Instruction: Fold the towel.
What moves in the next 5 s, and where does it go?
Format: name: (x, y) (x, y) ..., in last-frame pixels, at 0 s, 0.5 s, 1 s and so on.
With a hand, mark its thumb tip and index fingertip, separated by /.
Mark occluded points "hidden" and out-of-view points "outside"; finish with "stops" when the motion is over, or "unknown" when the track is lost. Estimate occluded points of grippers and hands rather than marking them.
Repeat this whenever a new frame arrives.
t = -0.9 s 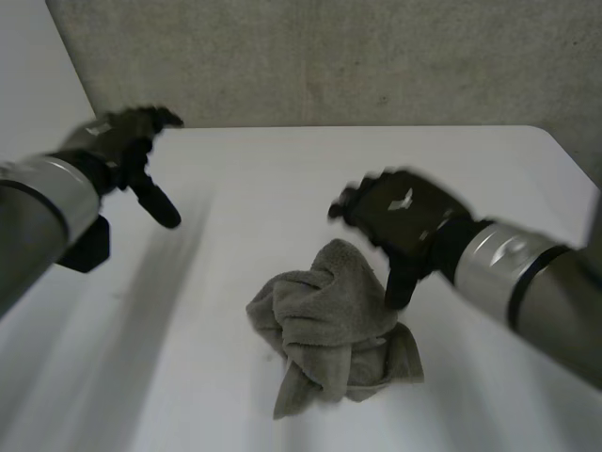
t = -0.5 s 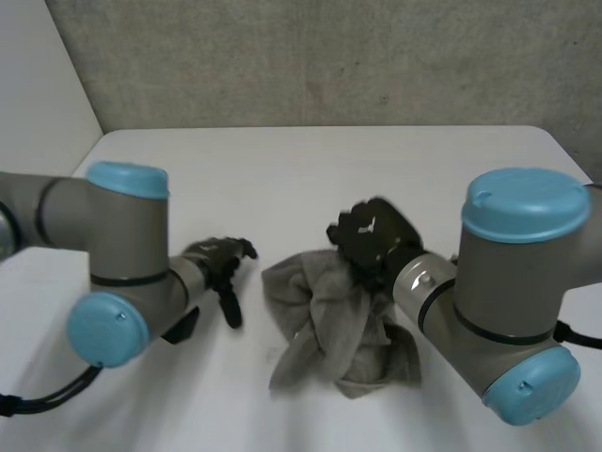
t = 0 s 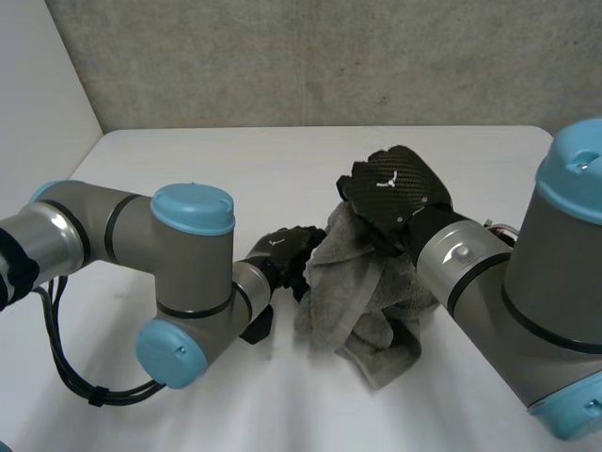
gray towel: (368, 289) (395, 287) (369, 292) (348, 296) (348, 297) (348, 297) (347, 296) (337, 293) (321, 281) (305, 229) (319, 231)
left robot hand: (303, 299)/(327, 238) (343, 334)/(362, 287) (292, 296)/(303, 230) (250, 274)/(256, 193) (224, 283)/(236, 220) (224, 276)/(235, 239) (227, 276)/(239, 250) (223, 258)/(232, 239) (209, 235)/(219, 215) (165, 168)/(175, 148) (149, 179)/(159, 160)
right robot hand: (372, 242)/(343, 199) (370, 202)/(341, 162) (380, 243)/(352, 190) (409, 268)/(379, 203) (380, 302)/(338, 235) (345, 326)/(305, 267) (349, 330)/(308, 270) (337, 318)/(302, 256) (314, 279)/(301, 218) (398, 194)/(393, 156) (475, 198)/(459, 166)

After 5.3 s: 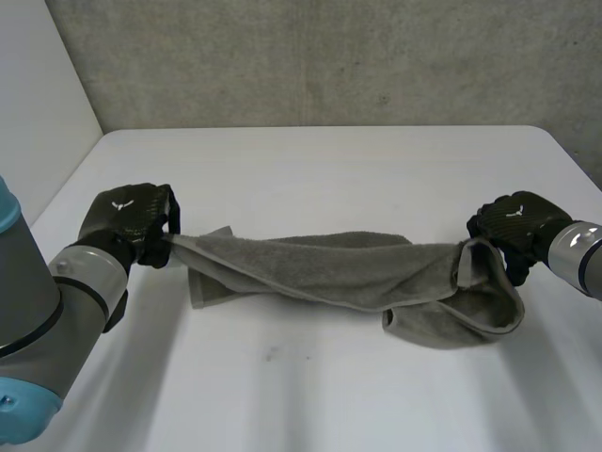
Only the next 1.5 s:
left robot hand: (165, 254)/(174, 237) (160, 254)/(170, 235) (155, 260)/(166, 242) (154, 267)/(166, 248)
right robot hand: (515, 281)/(475, 237) (506, 267)/(472, 202) (468, 300)/(436, 229) (423, 334)/(396, 291)

